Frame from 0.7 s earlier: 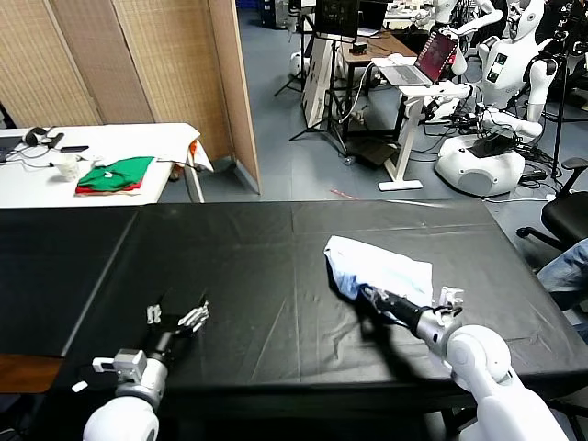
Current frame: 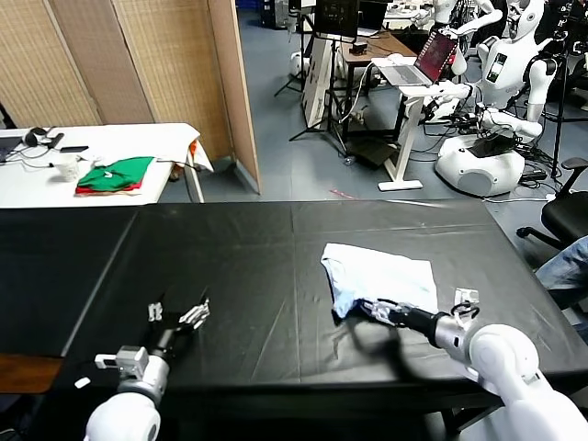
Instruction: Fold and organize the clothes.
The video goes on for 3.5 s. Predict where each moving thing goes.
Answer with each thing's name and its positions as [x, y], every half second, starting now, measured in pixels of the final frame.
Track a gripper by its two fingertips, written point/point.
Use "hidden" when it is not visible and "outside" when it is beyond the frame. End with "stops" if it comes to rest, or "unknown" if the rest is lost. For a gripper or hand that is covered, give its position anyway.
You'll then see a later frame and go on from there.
robot's left gripper: [174, 286]/[211, 287] [177, 286]/[214, 287] [178, 288]/[214, 290] [172, 291]/[209, 292] [167, 293]/[204, 293] [168, 296]/[205, 296] [160, 306]/[199, 306] [156, 330]/[196, 332]
robot's right gripper: [376, 296]/[357, 295] [411, 277]/[379, 288] [448, 276]/[415, 273] [439, 288]/[418, 283] [429, 279]/[424, 279] [459, 274]/[423, 274] [465, 297]/[423, 300] [465, 345]/[419, 345]

